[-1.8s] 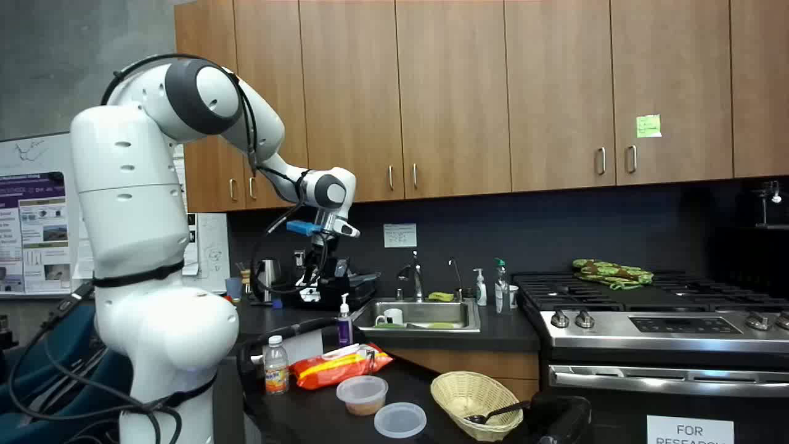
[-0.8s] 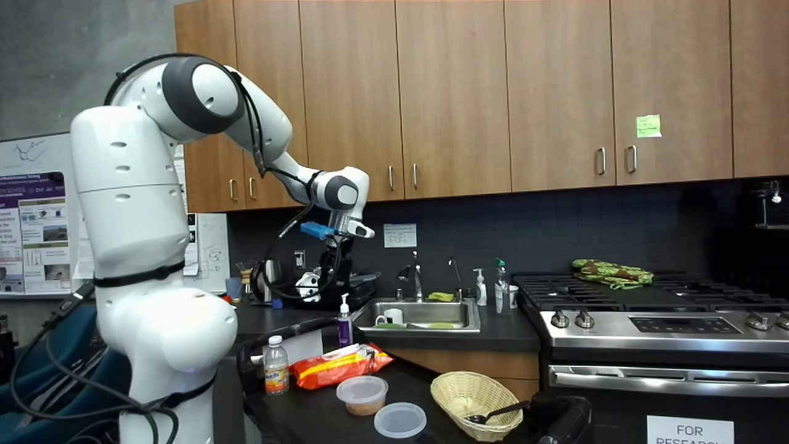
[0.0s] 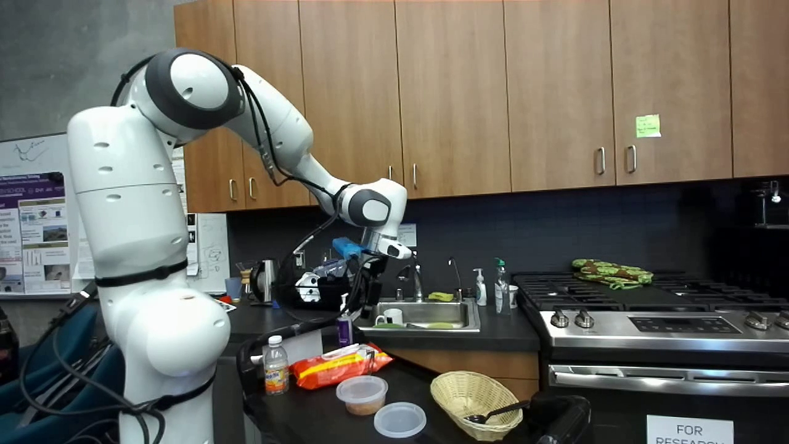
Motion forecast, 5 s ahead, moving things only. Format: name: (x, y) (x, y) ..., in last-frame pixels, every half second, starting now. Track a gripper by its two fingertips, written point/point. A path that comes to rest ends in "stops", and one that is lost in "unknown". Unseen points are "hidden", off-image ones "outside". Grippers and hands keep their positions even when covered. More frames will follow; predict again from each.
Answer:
gripper: (364, 318)/(355, 305) (367, 339)/(362, 323) (356, 361)/(357, 340) (347, 383)/(351, 356) (345, 389)/(349, 360) (347, 403)/(351, 373) (343, 412)/(346, 382) (343, 413)/(346, 381) (349, 407)/(350, 374) (352, 402)/(352, 369) (353, 396)/(352, 363)

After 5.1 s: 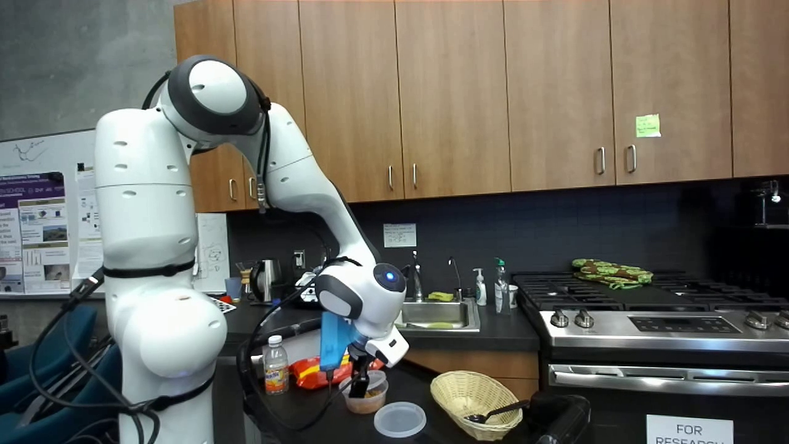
translucent round plastic lid: (362, 384) (354, 375) (347, 379) (340, 383) (338, 386) (338, 386) (339, 385) (339, 384) (337, 381) (336, 371) (345, 361)
gripper: (353, 395)/(352, 363) (351, 387)/(350, 367) (350, 377)/(350, 376) (347, 382)/(346, 369) (342, 386)/(339, 358) (339, 384)/(334, 353) (345, 382)/(339, 352) (350, 384)/(343, 355) (347, 378)/(345, 366) (346, 369)/(345, 366) (348, 359)/(347, 356)

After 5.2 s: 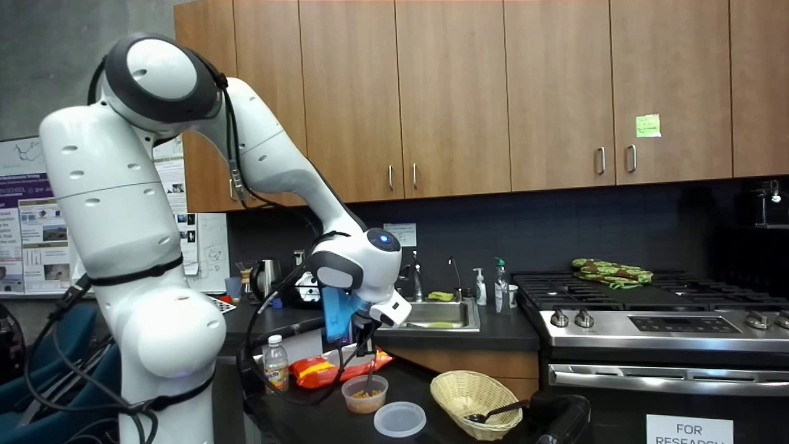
translucent round plastic lid: (350, 358) (377, 359) (386, 363) (402, 389) (414, 416) (414, 432) stops
gripper: (360, 356)/(359, 353) (384, 357)/(384, 354) (394, 362)/(394, 359) (399, 367)/(399, 364) (398, 374)/(398, 359) (381, 365)/(378, 339) (356, 351)/(348, 329) (350, 340)/(338, 324) (360, 321)/(344, 312) (358, 323)/(345, 317) (351, 327)/(344, 323)

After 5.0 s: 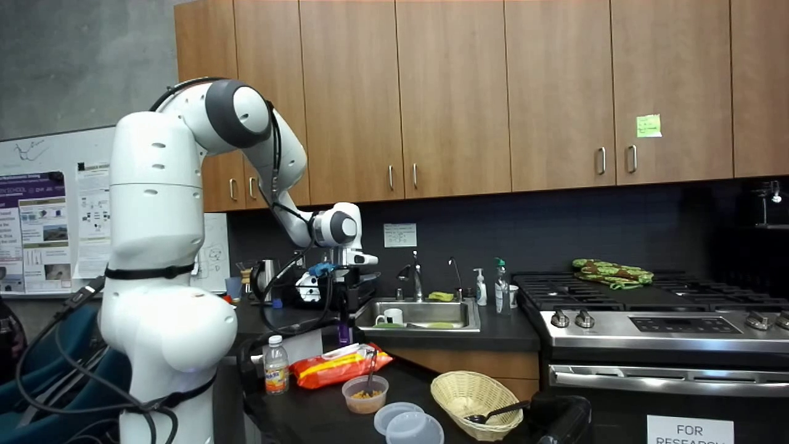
gripper: (351, 327)/(344, 323) (363, 336)/(358, 335) (365, 342)/(362, 341) (366, 341)/(364, 343) (369, 343)/(369, 345) (376, 346)/(376, 349) (380, 347)/(380, 352) stops

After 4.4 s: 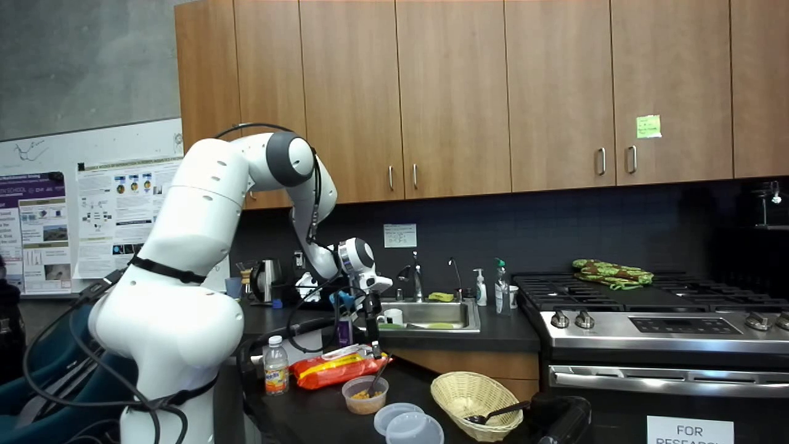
gripper: (379, 356)/(379, 358) (377, 352)/(378, 357) (381, 353)/(382, 359) (388, 353)/(390, 359) (393, 358)/(394, 362) (393, 363)/(394, 364) (393, 364)/(393, 365) (392, 362)/(394, 366) (394, 359)/(398, 366) (396, 362)/(400, 369) (398, 367)/(399, 369)

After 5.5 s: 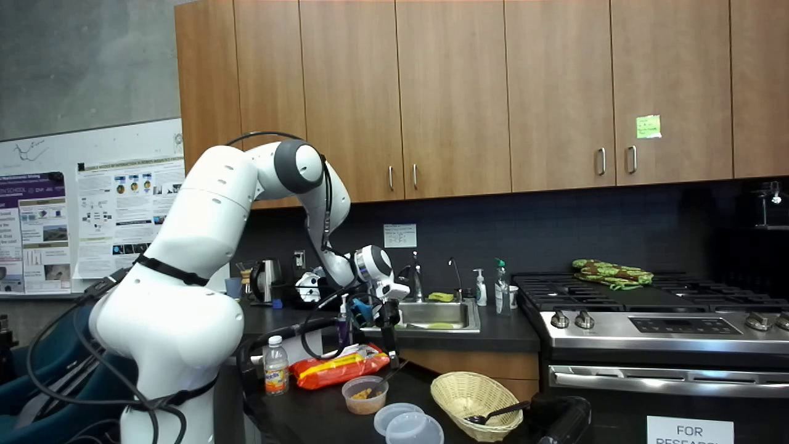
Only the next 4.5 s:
gripper: (396, 367)/(397, 369) (394, 362)/(398, 369) (394, 356)/(399, 364) (393, 351)/(399, 358) (393, 350)/(399, 356) (393, 353)/(399, 359) (394, 357)/(400, 363) (396, 359)/(403, 365) (393, 364)/(401, 370) (391, 367)/(398, 373)

